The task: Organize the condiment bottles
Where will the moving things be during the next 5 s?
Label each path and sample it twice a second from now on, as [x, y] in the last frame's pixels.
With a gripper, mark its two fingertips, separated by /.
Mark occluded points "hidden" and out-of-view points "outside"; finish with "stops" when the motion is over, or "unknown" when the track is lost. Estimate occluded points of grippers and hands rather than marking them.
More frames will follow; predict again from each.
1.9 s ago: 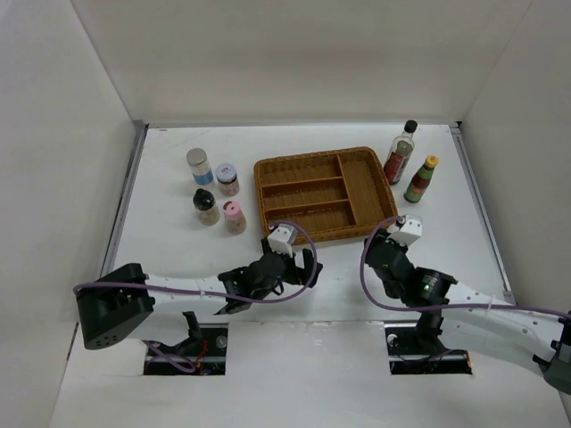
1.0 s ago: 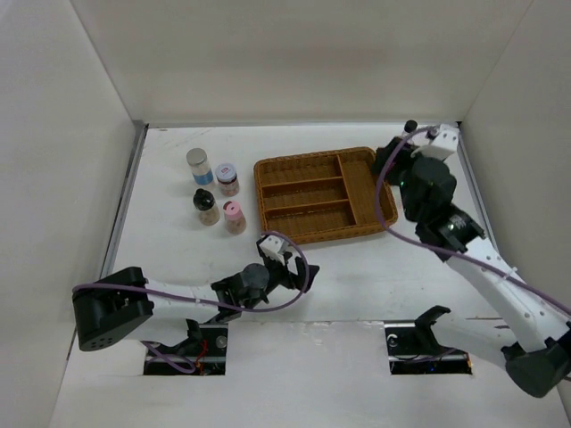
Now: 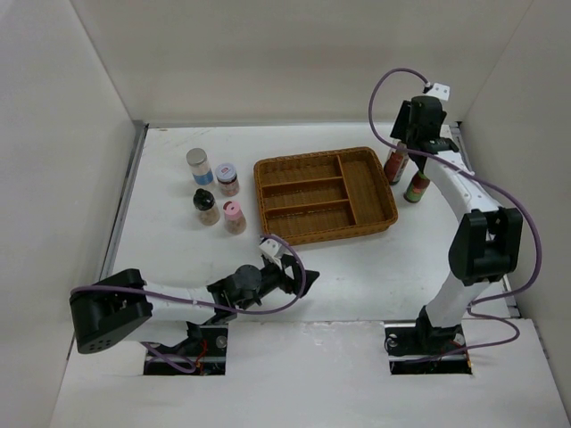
tall red-label glass bottle: [400, 155] [400, 145] [381, 144] [360, 146] stops
yellow-capped sauce bottle: [420, 180] [420, 180] [420, 180] [420, 180] [420, 180] [420, 180] [420, 180] [420, 180] [420, 180] [384, 173] [371, 194]
robot's right gripper: [402, 128]/[422, 134] [405, 125]/[416, 127] [392, 95]/[404, 97] [359, 117]/[371, 117] [358, 118]/[369, 119] [356, 114]/[383, 118] [429, 140]/[457, 155] [423, 162]/[442, 172] [426, 163]/[438, 169] [388, 154]/[402, 157] [373, 177]/[386, 180]

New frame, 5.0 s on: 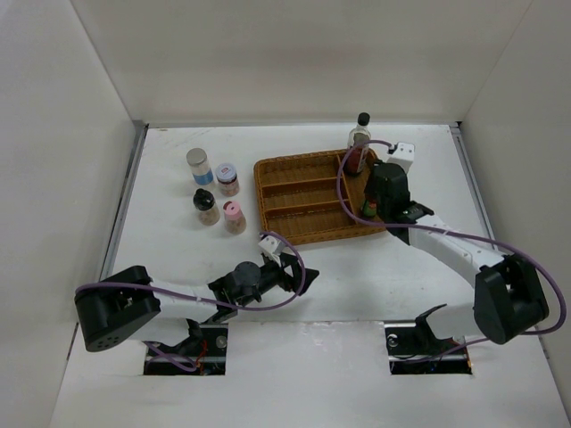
blue-label jar with silver lid: [200, 167] [200, 167] [200, 167] [200, 167] hidden [200, 167] [200, 167] [200, 167] hidden [277, 161] [277, 166]
robot's left gripper: [298, 257]/[318, 271] [298, 258]/[318, 271] [297, 257]/[318, 271] [299, 244]/[315, 252] [199, 168]/[226, 155] [184, 174]/[211, 159] [185, 166]/[212, 154] [186, 163]/[203, 156] [194, 126]/[213, 119] [262, 136]/[282, 135] [268, 148]/[287, 148]
robot's right gripper: [373, 177]/[386, 180] [368, 179]/[386, 183] [374, 166]/[399, 172] [371, 182]/[373, 182] [305, 228]/[320, 223] [258, 278]/[268, 259] [245, 304]/[252, 281] [256, 285]/[266, 262] [305, 228]/[323, 217] [317, 218]/[336, 210] [318, 217]/[338, 209]

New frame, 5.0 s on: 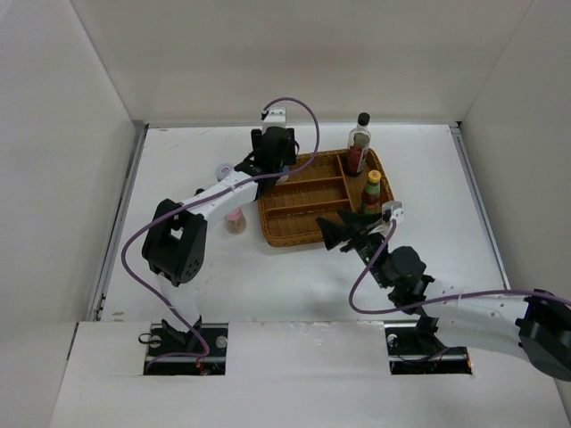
black-capped spice jar: [206, 207] [206, 207] hidden hidden hidden [279, 128] hidden hidden hidden [319, 163] [319, 163]
robot's left gripper: [268, 150]/[287, 150] [254, 157]/[286, 156] [189, 191]/[221, 178] [191, 208]/[220, 197] [192, 195]/[210, 187] [278, 121]/[301, 118] [312, 146]/[331, 147] [308, 159]/[326, 160] [305, 161]/[334, 164] [238, 177]/[272, 174] [214, 211]/[244, 206]
robot's right gripper: [318, 217]/[338, 209] [318, 216]/[338, 209] [316, 218]/[336, 211] [312, 220]/[333, 213] [312, 219]/[334, 212] [329, 213]/[334, 211] [355, 206]/[363, 206] [350, 208]/[360, 208] [350, 207]/[362, 207] [350, 207]/[363, 207] [341, 211]/[357, 210]

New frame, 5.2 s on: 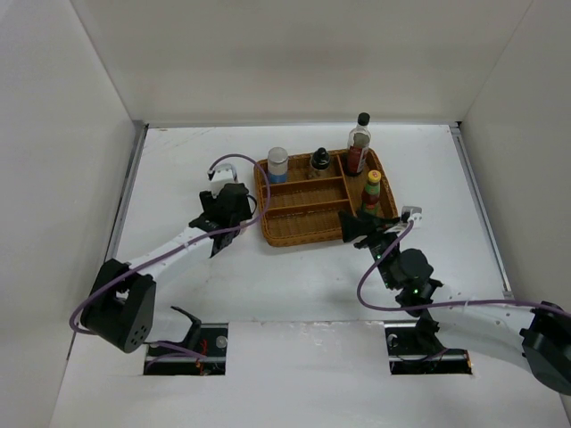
short white-lidded jar: [227, 179] [227, 179] [227, 179] hidden hidden [227, 179] [228, 177] [229, 173] [292, 184] [323, 203] hidden
robot's left gripper: [219, 210]/[240, 206] [229, 190]/[244, 187] [268, 193]/[283, 193] [276, 209]/[294, 211] [247, 187]/[279, 184] [213, 170]/[240, 161] [218, 174]/[238, 168] [214, 175]/[233, 168] [278, 162]/[301, 161] [318, 193]/[338, 197] [328, 203]/[348, 208]
robot's right gripper: [340, 211]/[356, 210] [340, 211]/[356, 210] [341, 210]/[357, 209] [340, 210]/[356, 209] [340, 210]/[357, 209] [339, 211]/[356, 210] [337, 212]/[354, 210] [338, 210]/[355, 209] [371, 202]/[378, 204] [380, 201]/[389, 204] [379, 201]/[390, 205]

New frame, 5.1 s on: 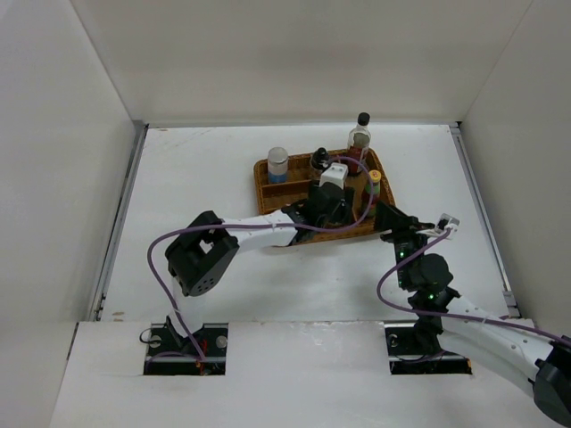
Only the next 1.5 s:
robot's left gripper: [328, 203]/[349, 208] [310, 176]/[345, 181] [194, 212]/[223, 196] [193, 233]/[221, 215]
robot's right gripper: [379, 200]/[390, 205] [384, 199]/[394, 203] [406, 202]/[410, 205] [423, 200]/[434, 215]

